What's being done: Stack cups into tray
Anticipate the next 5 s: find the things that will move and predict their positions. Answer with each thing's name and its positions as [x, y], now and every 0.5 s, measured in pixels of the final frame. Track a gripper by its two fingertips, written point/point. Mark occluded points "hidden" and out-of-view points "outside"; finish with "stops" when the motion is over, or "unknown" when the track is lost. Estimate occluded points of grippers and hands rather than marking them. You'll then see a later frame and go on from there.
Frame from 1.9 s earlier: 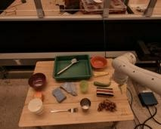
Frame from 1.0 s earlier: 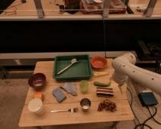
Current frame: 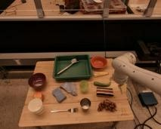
green plastic cup: [84, 87] [84, 87] [84, 87] [84, 87] [84, 87] [84, 87] [84, 89] [86, 87] [89, 89] [89, 93] [89, 96]
robot's right gripper: [122, 92]/[110, 80] [119, 91]/[108, 79] [107, 88]/[94, 77] [101, 87]/[89, 77] [98, 90]/[85, 81] [96, 92]/[83, 85] [91, 92]/[84, 88] [90, 89]/[87, 87] [94, 92]/[90, 90] [96, 97]/[92, 94] [95, 101]/[90, 98]

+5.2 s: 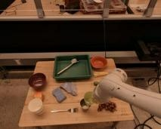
green plastic cup: [89, 98] [88, 99] [87, 98] [87, 96] [87, 97] [86, 98] [85, 100] [86, 103] stops
robot's right gripper: [96, 101]/[91, 99] [96, 102]/[91, 100] [95, 102]/[90, 100] [95, 99]/[90, 97] [94, 99]/[90, 98] [95, 101]/[87, 99] [100, 103]/[81, 98] [100, 103]/[81, 98] [99, 104]/[80, 98] [96, 104]/[83, 99] [96, 104]/[83, 100]

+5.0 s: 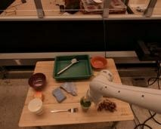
green plastic cup: [86, 103] [85, 103] [81, 97] [71, 89] [59, 82] [56, 82] [48, 87] [35, 92] [31, 95] [31, 98] [35, 100]
metal cup: [86, 105] [85, 105] [82, 99] [71, 92] [59, 85] [56, 86] [49, 91] [36, 97] [32, 100] [32, 102] [37, 103]
robot's right gripper: [96, 104]/[83, 100] [92, 106]/[85, 103] [88, 102]/[85, 100] [81, 93]/[77, 92] [65, 85]/[61, 84] [63, 85]/[59, 84] [57, 89]/[53, 88] [42, 93]/[38, 93] [39, 97]/[35, 98] [44, 98]/[28, 100] [47, 97]/[25, 100]

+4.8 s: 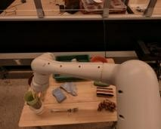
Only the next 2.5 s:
green plastic cup: [32, 99] [41, 103] stops
metal cup: [34, 102] [41, 104] stops
white paper cup: [36, 106] [41, 105] stops
robot's right gripper: [47, 97]/[25, 100] [47, 96]/[24, 99] [47, 96]/[24, 99] [54, 99]/[32, 101] [52, 100]/[36, 101] [53, 100]/[37, 100]

